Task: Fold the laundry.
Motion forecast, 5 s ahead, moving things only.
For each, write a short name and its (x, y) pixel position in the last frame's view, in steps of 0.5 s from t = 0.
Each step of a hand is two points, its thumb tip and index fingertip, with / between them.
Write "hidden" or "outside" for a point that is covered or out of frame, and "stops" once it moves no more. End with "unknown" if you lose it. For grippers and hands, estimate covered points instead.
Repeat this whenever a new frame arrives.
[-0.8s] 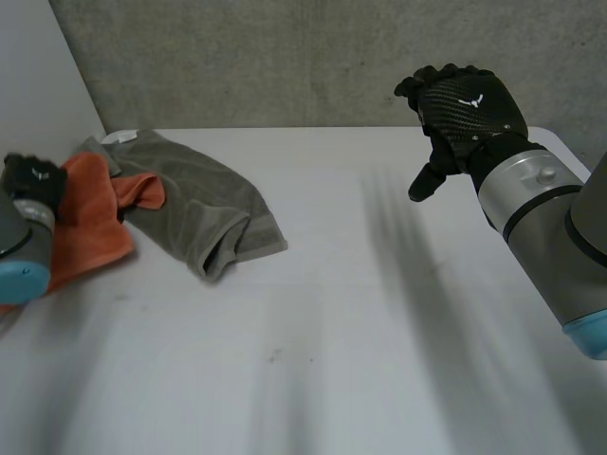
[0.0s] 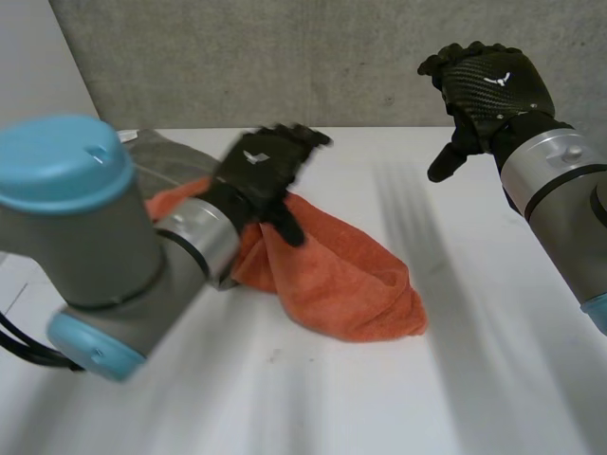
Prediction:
orange towel: (302, 260) (302, 260) (302, 260) (310, 262) (346, 277) (364, 292) stops
gray towel: (190, 200) (190, 200) (190, 200) (190, 200) (190, 200) (188, 199) (182, 196) (176, 192) (149, 191) (117, 190) (91, 190)
left robot hand: (298, 241)/(330, 141) (232, 233)/(258, 150) (184, 227)/(204, 164) (231, 225)/(250, 194) (331, 219)/(348, 177) (241, 224)/(267, 143) (200, 213)/(211, 159) (158, 202)/(154, 175) (186, 221)/(186, 196) (231, 248)/(240, 218) (267, 269)/(283, 236)
right robot hand: (433, 177)/(419, 71) (378, 234)/(358, 146) (338, 283)/(313, 208) (372, 288)/(346, 209) (421, 254)/(401, 172) (425, 259)/(399, 177) (414, 276)/(384, 195) (402, 293)/(369, 213) (410, 321)/(373, 241) (423, 351)/(381, 272) (433, 374)/(387, 296)

